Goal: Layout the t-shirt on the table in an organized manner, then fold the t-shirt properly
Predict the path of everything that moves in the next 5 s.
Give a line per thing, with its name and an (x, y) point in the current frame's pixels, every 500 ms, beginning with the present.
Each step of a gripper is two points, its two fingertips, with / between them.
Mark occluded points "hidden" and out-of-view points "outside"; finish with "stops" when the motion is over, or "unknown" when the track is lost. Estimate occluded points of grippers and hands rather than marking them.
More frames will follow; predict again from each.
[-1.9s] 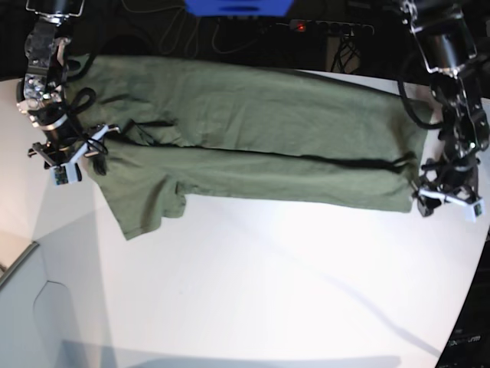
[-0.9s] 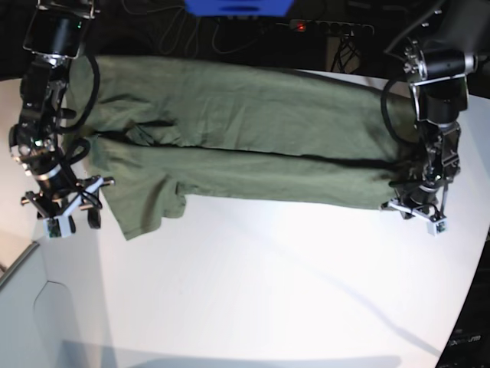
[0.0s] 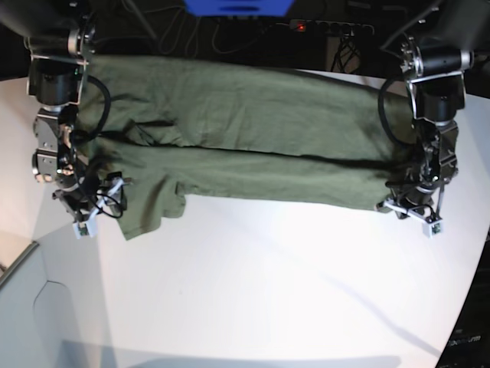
olive green t-shirt: (234, 136) (234, 136) (234, 136) (238, 151) (240, 158) (239, 152) (237, 133) (236, 126) (234, 122) (233, 121) (231, 119)
robot's left gripper: (402, 213)/(401, 214) (403, 213)/(402, 213) (404, 213)/(403, 214) (412, 241)/(410, 241) (417, 270)/(416, 270) (411, 250)/(410, 250) (423, 220)/(422, 221) (417, 199)/(416, 199) (435, 182)/(434, 183) (423, 173)/(422, 173) (421, 162)/(420, 163)
robot's right gripper: (123, 208)/(102, 211) (125, 205)/(104, 207) (125, 207)/(124, 207) (115, 263)/(114, 263) (101, 259)/(100, 259) (99, 227)/(98, 228) (91, 175)/(90, 175) (93, 133)/(91, 133) (108, 112)/(106, 112) (110, 97)/(108, 97) (117, 86)/(115, 86)

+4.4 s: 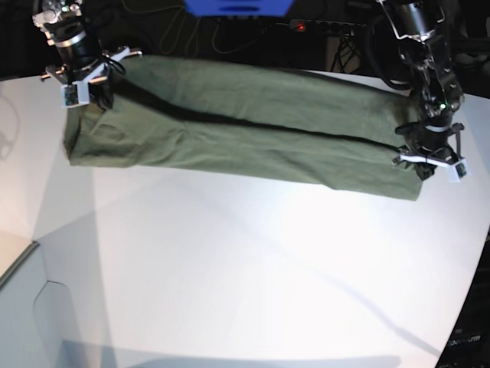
olive green t-shirt: (234, 122) (231, 118) (231, 121) (231, 126) (231, 131) (229, 138) (204, 144) (185, 143) (181, 143) stops
robot's left gripper: (425, 175)/(424, 176) (422, 166)/(421, 166) (421, 157)/(418, 158) (430, 144)/(408, 156) (412, 140)/(396, 148) (400, 161)/(398, 162) (275, 157)/(272, 156) (209, 157)/(207, 156) (195, 155)/(192, 154) (196, 171)/(172, 159) (231, 145)/(227, 143)
robot's right gripper: (110, 105)/(108, 106) (113, 86)/(112, 86) (116, 99)/(115, 99) (107, 126)/(106, 126) (107, 126)/(106, 126) (110, 127)/(109, 128) (114, 130)/(113, 130) stops

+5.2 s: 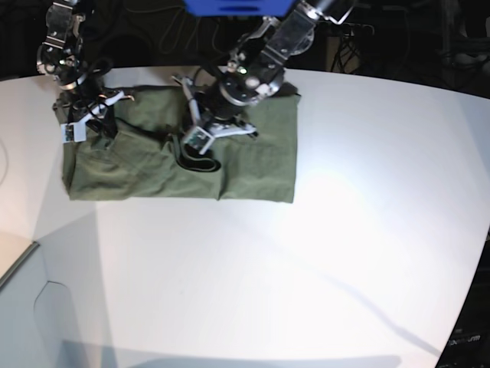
olive green t-shirt: (181, 143) (181, 143) (181, 144) (181, 144) (158, 139) (158, 139) (160, 139) (170, 139) (175, 136) (181, 140) (193, 142)
robot's left gripper: (194, 129)/(192, 128) (223, 169)/(221, 168) (233, 173)/(231, 172) (179, 217)/(177, 216) (301, 191)/(299, 190) (318, 183)/(316, 183) (318, 183)/(316, 183) (318, 182)/(316, 182) (333, 182)/(331, 182) (309, 162)/(309, 162) (275, 158)/(275, 158)
robot's right gripper: (114, 130)/(113, 130) (114, 130)/(112, 130) (120, 131)/(109, 131) (120, 131)/(108, 132) (87, 143)/(63, 140) (64, 147)/(42, 142) (56, 145)/(36, 139) (81, 144)/(67, 143) (79, 136)/(76, 136) (85, 166)/(82, 167) (155, 169)/(152, 170)

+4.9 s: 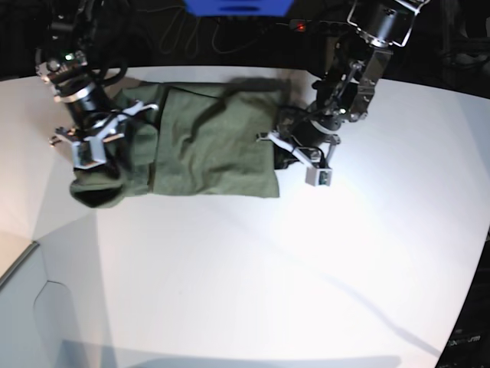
olive green t-shirt: (188, 141) (214, 146) (218, 145) (222, 145) (226, 144) (226, 144) (227, 144) stops
robot's left gripper: (277, 158)/(277, 158) (275, 157)/(275, 157) (294, 145)/(294, 145) (308, 132)/(308, 132) (311, 132)/(311, 132) (311, 134)/(310, 134) (368, 146)/(348, 147) (389, 138)/(370, 140) (389, 138)/(369, 141) (389, 139)/(369, 141) (381, 181)/(357, 181)
robot's right gripper: (131, 171)/(128, 171) (238, 163)/(235, 165) (245, 168)/(242, 169) (275, 160)/(273, 162) (284, 158)/(262, 179) (202, 155)/(175, 169) (248, 131)/(224, 147) (286, 106)/(266, 129) (272, 98)/(251, 119) (296, 69)/(279, 94) (238, 131)/(213, 152)

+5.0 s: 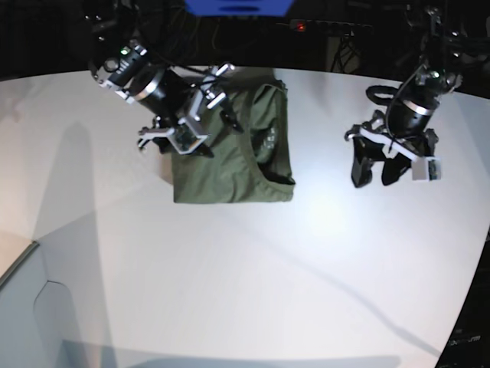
olive green t-shirt: (230, 142) (230, 142) (230, 142) (224, 143) (219, 144) (216, 144) (213, 146) (211, 148) (210, 151) (210, 154) (211, 164)
robot's left gripper: (381, 181)/(357, 181) (274, 180)/(249, 176) (285, 196)/(262, 196) (321, 205)/(299, 209) (374, 196)/(354, 204) (399, 178)/(381, 188) (390, 171)/(371, 179) (343, 149)/(322, 154) (278, 149)/(242, 151) (260, 154)/(226, 160) (235, 156)/(230, 157)
robot's right gripper: (238, 131)/(213, 152) (194, 147)/(184, 152) (201, 137)/(195, 140) (170, 151)/(165, 153) (227, 113)/(222, 115) (250, 102)/(245, 105) (201, 188)/(195, 190) (188, 203)/(184, 204) (154, 193)/(149, 195) (120, 187)/(115, 188) (100, 180)/(94, 180)

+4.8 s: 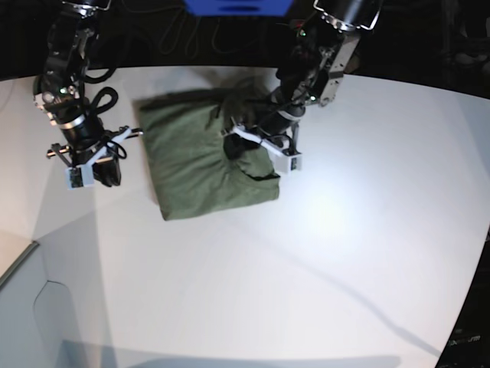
olive green t-shirt: (208, 153) (215, 176) (198, 172) (179, 154) (178, 148) (177, 146) stops
robot's left gripper: (242, 148)/(234, 150) (246, 176)/(241, 174) (217, 201)/(215, 196) (191, 183)/(192, 177) (181, 170)/(183, 165) (168, 198)/(175, 173) (162, 250)/(166, 223) (320, 253)/(303, 231) (396, 167)/(375, 153) (399, 108)/(376, 97) (356, 41)/(356, 40)
robot's right gripper: (118, 182)/(112, 183) (59, 174)/(54, 174) (42, 161)/(37, 160) (39, 152)/(34, 151) (42, 154)/(37, 152) (43, 153)/(38, 152) (68, 162)/(63, 161) (120, 136)/(119, 136) (142, 117)/(141, 117) (129, 118)/(128, 118) (110, 76)/(110, 76)

